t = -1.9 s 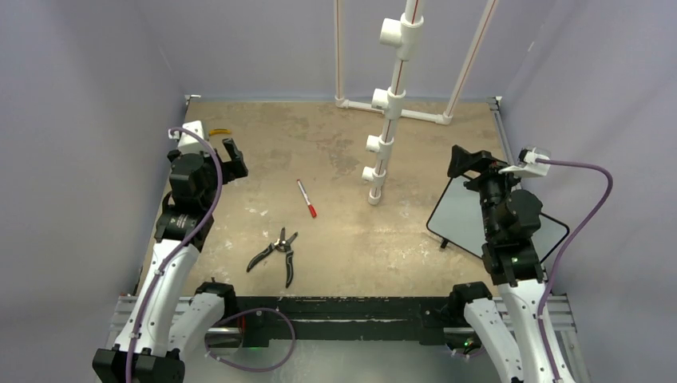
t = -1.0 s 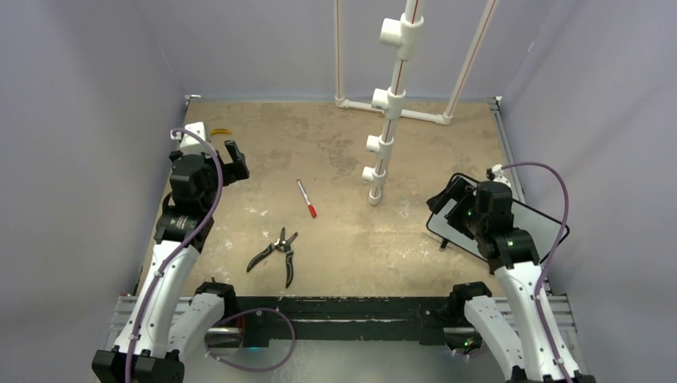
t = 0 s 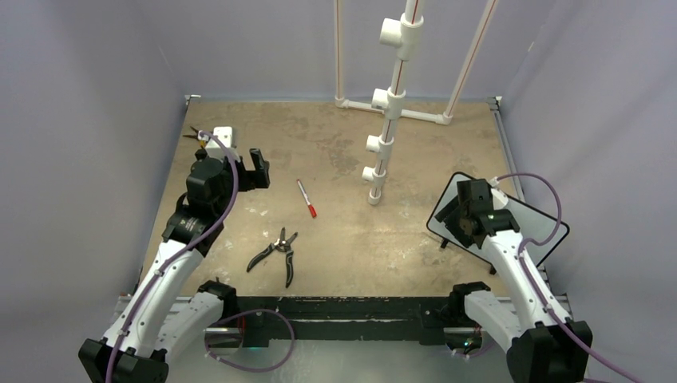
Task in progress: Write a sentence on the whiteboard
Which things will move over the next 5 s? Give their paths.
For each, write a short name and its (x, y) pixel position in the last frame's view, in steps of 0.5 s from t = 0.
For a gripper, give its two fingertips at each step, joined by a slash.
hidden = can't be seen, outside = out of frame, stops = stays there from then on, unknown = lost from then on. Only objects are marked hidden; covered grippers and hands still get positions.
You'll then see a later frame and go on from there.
black-framed whiteboard: (497, 222) (497, 217) (497, 215) (497, 215) (497, 213) (497, 212) (497, 212) (497, 212) (487, 212) (465, 217) (437, 224)
robot's right gripper: (440, 219)/(456, 234) (444, 226)/(457, 237) (438, 227)/(450, 236) (432, 232)/(445, 241) (437, 232)/(447, 240) (439, 230)/(446, 235) (441, 227)/(444, 230) (441, 228)/(444, 231) (433, 229)/(434, 229) (412, 239)/(412, 239) (388, 253)/(388, 253)

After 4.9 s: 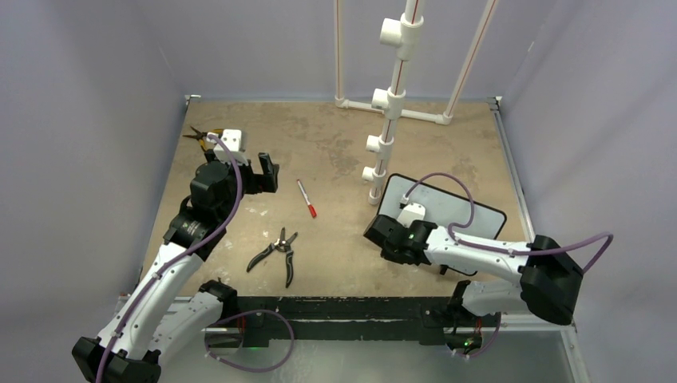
black-framed whiteboard: (439, 224) (420, 224) (412, 220) stops
robot's left gripper: (243, 162)/(278, 165) (243, 162)/(278, 166) (244, 164)/(278, 167) (245, 166)/(279, 169) (246, 167)/(280, 170) (251, 167)/(284, 172) (257, 169)/(289, 175) (273, 181)/(301, 186) (283, 194)/(307, 195) (295, 191)/(309, 191) (296, 184)/(302, 185)
robot's right gripper: (390, 252)/(390, 252) (373, 251)/(374, 251) (362, 243)/(362, 243) (352, 232)/(367, 237) (339, 223)/(363, 228) (348, 202)/(379, 202) (397, 150)/(429, 154) (451, 139)/(477, 149) (455, 154)/(483, 161) stops

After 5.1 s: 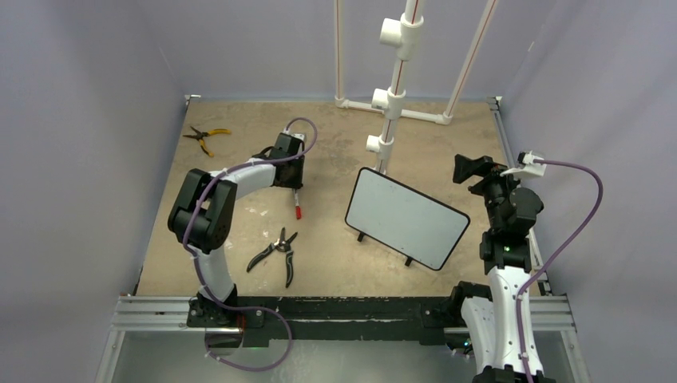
white marker pen: (296, 198) (290, 199) (284, 198) (291, 164) (293, 163) (289, 170) (287, 175) stops
red marker cap: (298, 213) (290, 214) (281, 213) (293, 185) (298, 185) (298, 193) (296, 198) (297, 198) (298, 198) (299, 199) (302, 203)
robot's left gripper: (294, 185)/(299, 185) (290, 188)/(297, 189) (287, 186)/(289, 186) (295, 147)/(297, 147) (289, 144)/(290, 144) (282, 153)/(282, 152) (281, 159)/(282, 159) (282, 161)/(282, 160) (290, 172)/(298, 168) (295, 164)/(298, 163) (295, 165)/(297, 165)
robot's right gripper: (459, 154)/(487, 162) (459, 156)/(487, 165) (441, 158)/(467, 155) (420, 176)/(440, 162) (345, 202)/(358, 186) (297, 204)/(313, 194) (291, 193)/(295, 190) (288, 198)/(291, 196) (290, 196)/(291, 195) (292, 198)/(292, 197) (294, 201)/(295, 200)

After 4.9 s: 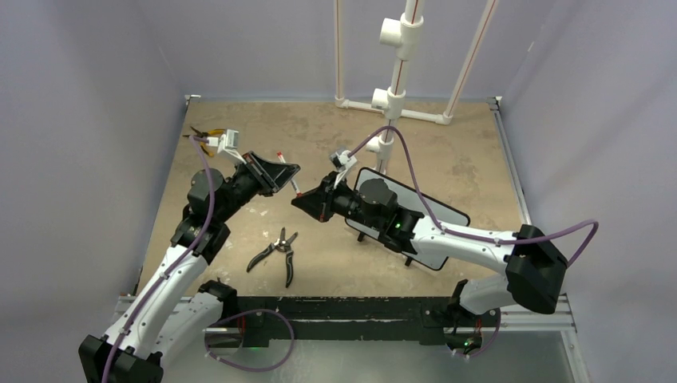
white marker pen: (291, 179) (278, 160) (270, 166) (262, 170) (258, 172) (258, 172) (260, 172) (283, 179) (309, 194) (334, 192) (346, 185)
red marker cap: (300, 200) (315, 221) (320, 242) (324, 252) (326, 258) stops
robot's left gripper: (295, 165)/(296, 165) (280, 145)/(282, 145) (272, 154)/(274, 154) (259, 159)/(262, 159) (260, 159)/(263, 160) (260, 159)/(263, 160) (263, 160)/(266, 160) (289, 167)/(291, 168) (318, 183)/(319, 184) (343, 181)/(344, 182) (354, 174)/(355, 174)
robot's right gripper: (293, 200)/(294, 199) (309, 223)/(310, 222) (316, 241)/(317, 241) (324, 257)/(328, 255) (320, 254)/(331, 247) (332, 217)/(355, 205) (379, 171)/(408, 165) (386, 168)/(413, 161) (383, 178)/(405, 172) (392, 168)/(418, 155) (354, 207)/(367, 186)

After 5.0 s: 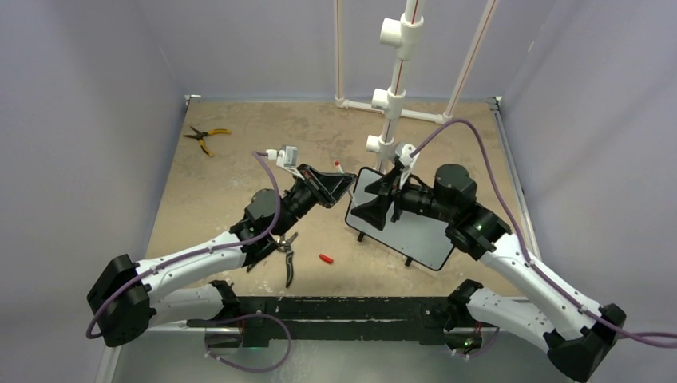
white marker pen: (347, 184) (343, 187) (344, 189) (347, 203) (342, 212) (337, 217) (335, 218) (333, 219) (333, 219) (325, 214) (321, 206)
robot's left gripper: (354, 174)/(355, 175) (348, 178)/(350, 178) (333, 187)/(349, 192) (323, 198)/(341, 208) (331, 207)/(343, 215) (335, 216)/(342, 219) (336, 218)/(340, 220) (336, 220)/(340, 221) (336, 220)/(337, 220) (328, 212)/(329, 213) (310, 197)/(312, 199)
robot's right gripper: (352, 208)/(365, 188) (335, 208)/(340, 200) (342, 205)/(343, 204) (348, 223)/(349, 222) (343, 232)/(344, 231) (340, 237)/(340, 235) (339, 238)/(339, 237) (338, 241)/(338, 239) (337, 241)/(338, 239) (339, 236)/(354, 207) (364, 185)/(392, 168)

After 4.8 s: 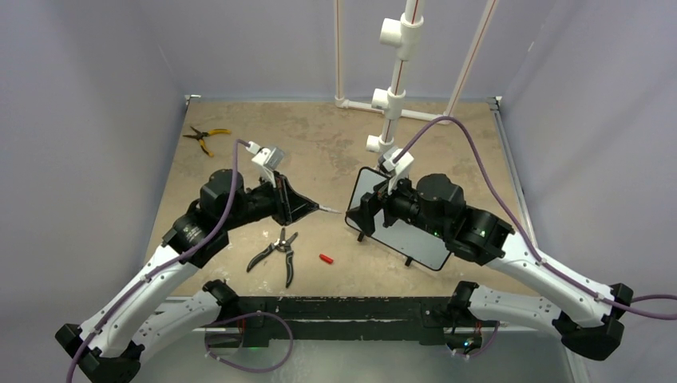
white marker pen: (318, 207) (325, 203) (334, 198) (346, 190) (349, 183) (347, 182) (345, 182) (345, 185) (345, 191) stops
robot's left gripper: (316, 203)/(318, 204) (313, 199)/(315, 200) (337, 196)/(339, 198) (350, 186)/(352, 188) (351, 180)/(353, 182) (349, 181)/(351, 183) (349, 179)/(351, 181) (349, 181)/(351, 183) (349, 187)/(351, 188) stops
robot's right gripper: (348, 210)/(373, 186) (383, 165)/(414, 154) (401, 158)/(430, 152) (393, 176)/(417, 167) (390, 178)/(411, 170) (390, 178)/(409, 171) (390, 180)/(403, 174) (391, 180)/(399, 177) stops

